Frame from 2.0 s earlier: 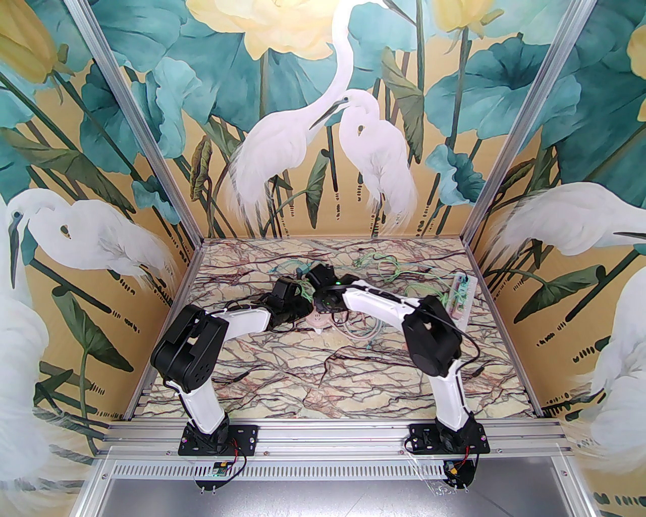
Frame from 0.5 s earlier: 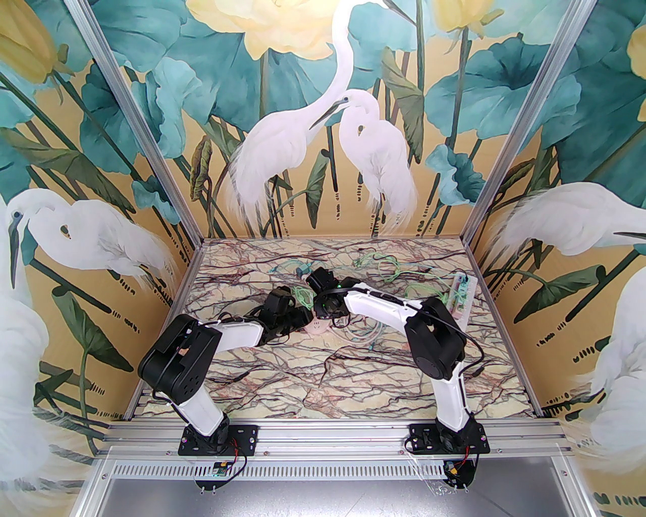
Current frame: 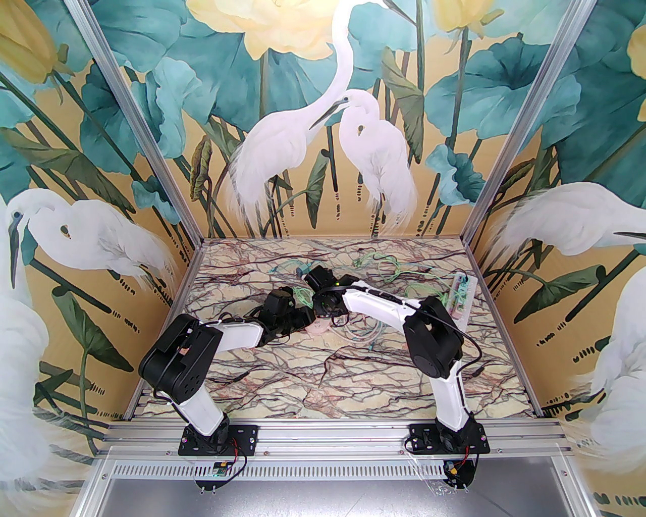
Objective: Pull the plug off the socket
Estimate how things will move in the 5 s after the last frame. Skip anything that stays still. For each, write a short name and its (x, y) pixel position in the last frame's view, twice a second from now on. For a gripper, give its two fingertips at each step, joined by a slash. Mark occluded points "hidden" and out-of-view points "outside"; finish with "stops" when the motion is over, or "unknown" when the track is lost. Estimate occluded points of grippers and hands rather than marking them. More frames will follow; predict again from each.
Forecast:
right gripper: (317, 317)/(327, 316) (316, 316)/(326, 315) (319, 315)/(329, 314) (322, 313)/(332, 313) (319, 314)/(329, 313) (319, 314)/(329, 313) (319, 314)/(329, 312) (320, 314)/(330, 312) (323, 311)/(333, 310) (326, 299)/(336, 298) (322, 284)/(330, 282)

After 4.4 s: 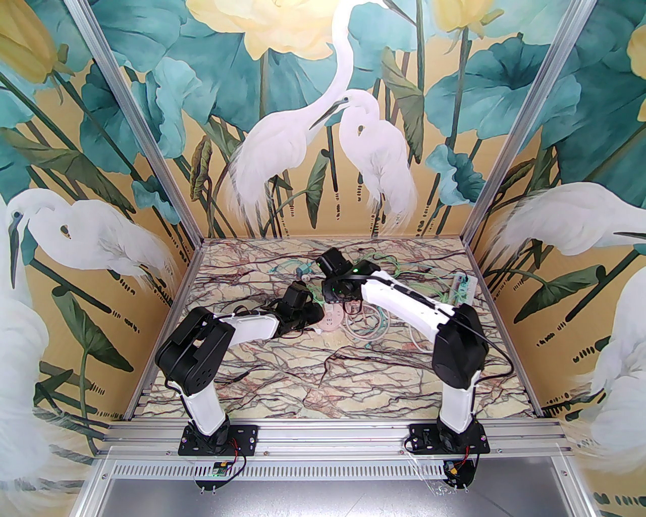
left gripper: (322, 320)/(319, 311) (309, 323)/(304, 314) (295, 325)/(289, 316) (282, 328)/(274, 319) (281, 329)/(273, 320) (282, 330)/(274, 320) (285, 331)/(277, 322) (286, 332)/(278, 323) (289, 331)/(281, 322) (294, 333)/(286, 324) (299, 335)/(291, 326)
right gripper: (327, 302)/(337, 301) (323, 287)/(331, 285) (318, 272)/(325, 269) (314, 257)/(319, 252) (321, 262)/(326, 255) (322, 263)/(327, 256) (315, 260)/(320, 250) (319, 260)/(324, 251) (327, 274)/(332, 265) (327, 295)/(331, 285) (325, 316)/(327, 306)

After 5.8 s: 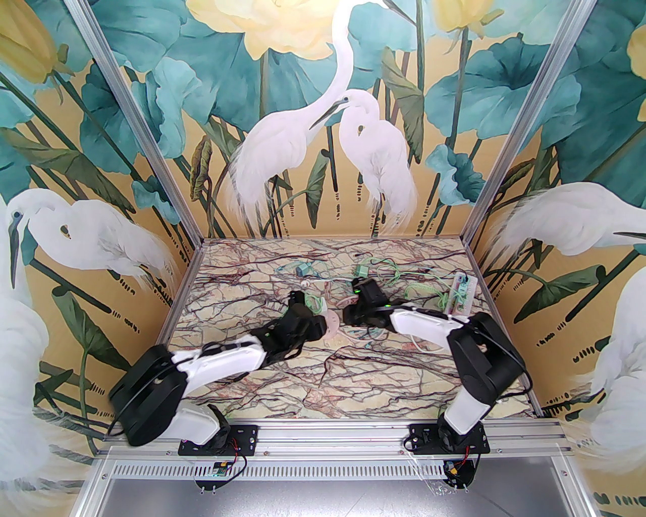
left gripper: (325, 333)/(317, 324) (336, 315)/(324, 309) (332, 314)/(320, 309) (329, 313)/(319, 309) (330, 315)/(320, 311) (330, 314)/(320, 310) (329, 313)/(319, 308) (330, 311)/(320, 307) (327, 313)/(317, 309) (323, 314)/(313, 310) (320, 314)/(310, 310)
right gripper: (344, 325)/(345, 316) (345, 324)/(346, 316) (344, 323)/(345, 315) (343, 323)/(344, 315) (343, 323)/(344, 315) (344, 323)/(345, 315) (344, 323)/(345, 315) (344, 323)/(345, 315) (338, 323)/(339, 315) (329, 323)/(330, 315) (326, 324)/(327, 316)

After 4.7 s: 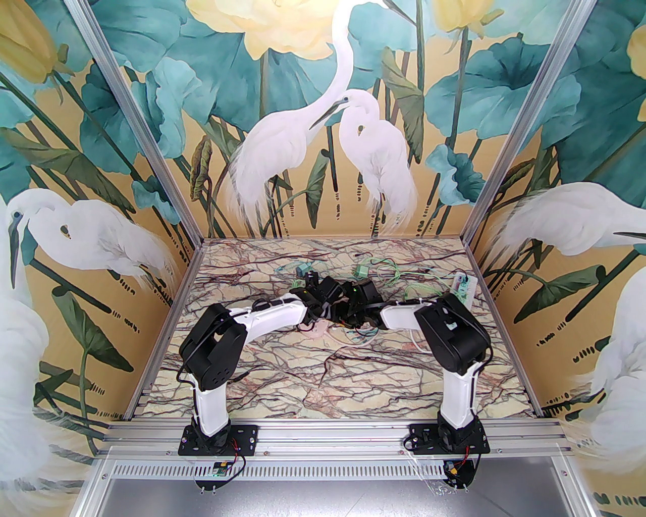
right gripper: (327, 323)/(328, 315) (325, 324)/(326, 317) (322, 326)/(324, 319) (318, 330)/(321, 323) (317, 332)/(321, 325) (316, 334)/(320, 327) (316, 334)/(320, 327) (323, 318)/(326, 310) stops

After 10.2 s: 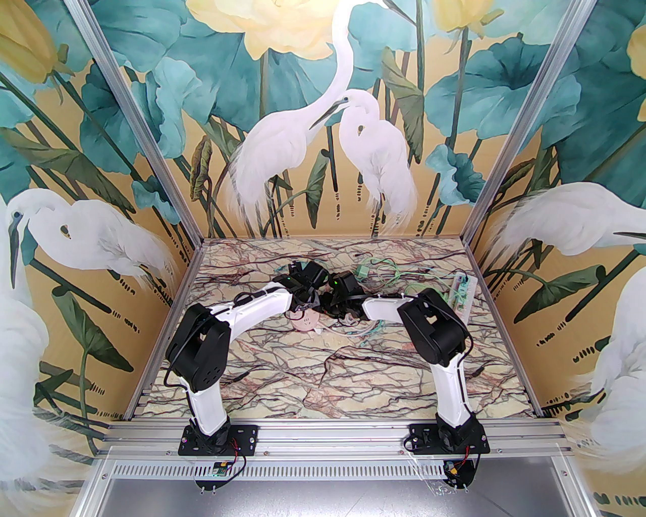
white plug: hidden (303, 304) hidden hidden hidden (302, 305) (300, 304) (300, 304) hidden (300, 294) (287, 289)
left gripper: (310, 307)/(300, 304) (308, 302)/(298, 301) (308, 306)/(298, 303) (309, 309)/(299, 305) (308, 306)/(298, 303) (307, 303)/(297, 302) (305, 301)/(295, 300) (305, 302)/(295, 301) (306, 306)/(296, 304) (305, 293)/(295, 292) (292, 288)/(282, 287)

